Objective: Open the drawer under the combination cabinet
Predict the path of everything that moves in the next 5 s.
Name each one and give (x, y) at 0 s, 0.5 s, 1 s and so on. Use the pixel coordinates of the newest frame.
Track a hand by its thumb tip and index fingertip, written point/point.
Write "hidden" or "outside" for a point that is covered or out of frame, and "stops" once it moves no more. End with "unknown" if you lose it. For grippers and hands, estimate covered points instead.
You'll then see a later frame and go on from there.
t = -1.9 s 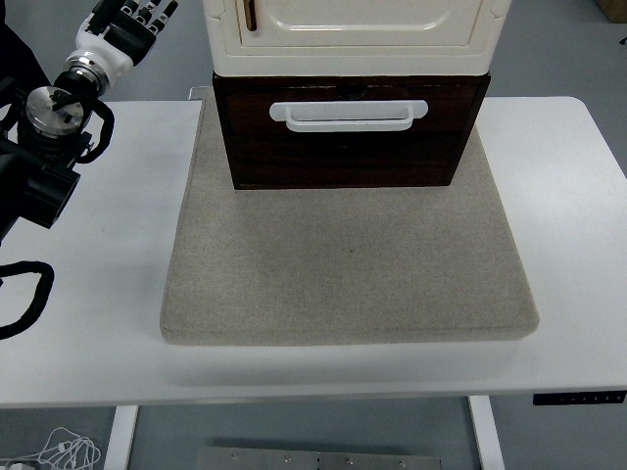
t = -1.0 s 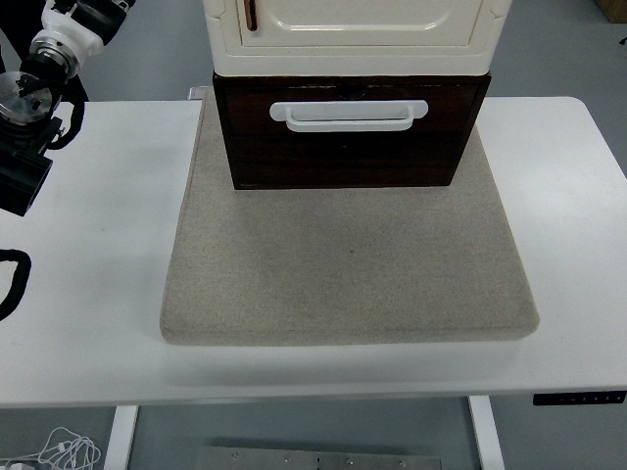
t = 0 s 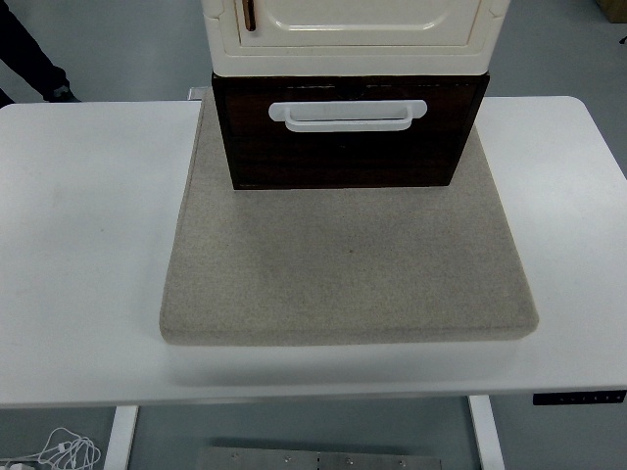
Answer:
black and white robot hand: outside outside outside (373, 55)/(436, 0) (349, 118)/(420, 26) (319, 146)/(379, 71) (322, 158)/(370, 91) (334, 164)/(375, 100) (340, 166)/(377, 101) (340, 172)/(374, 107) (340, 177)/(373, 113)

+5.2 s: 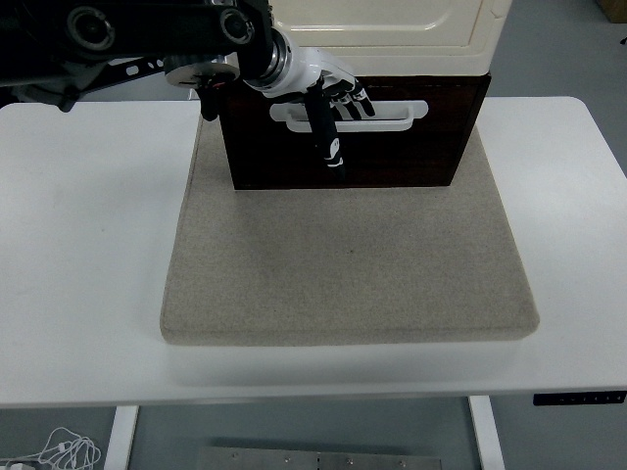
dark wooden drawer with white handle: (350, 111) (350, 112) (351, 116) (352, 120) (353, 124) (352, 128) (355, 133) (354, 136) (354, 139) stops
black and white robot hand: (340, 178)/(372, 115) (341, 182)/(373, 120) (337, 190)/(374, 130) (337, 196)/(378, 138) (336, 202)/(381, 146) (330, 210)/(378, 155) (332, 219)/(385, 164) (325, 225)/(382, 171) (320, 232)/(381, 179) (322, 235)/(389, 181) (364, 183)/(445, 115)

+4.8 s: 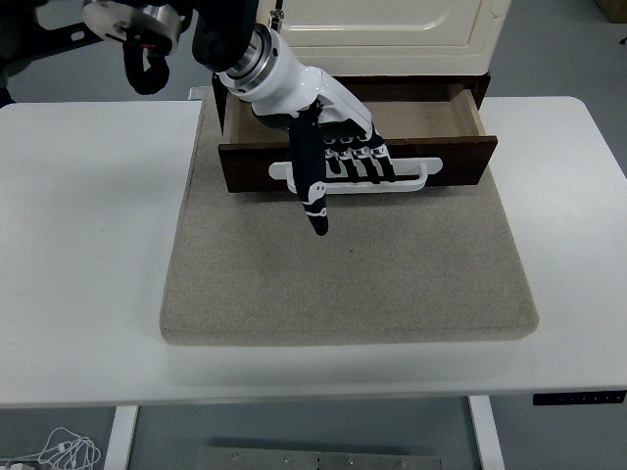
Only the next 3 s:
black and white robot hand: (322, 234)/(393, 180) (418, 117)/(512, 29) outside outside outside outside outside

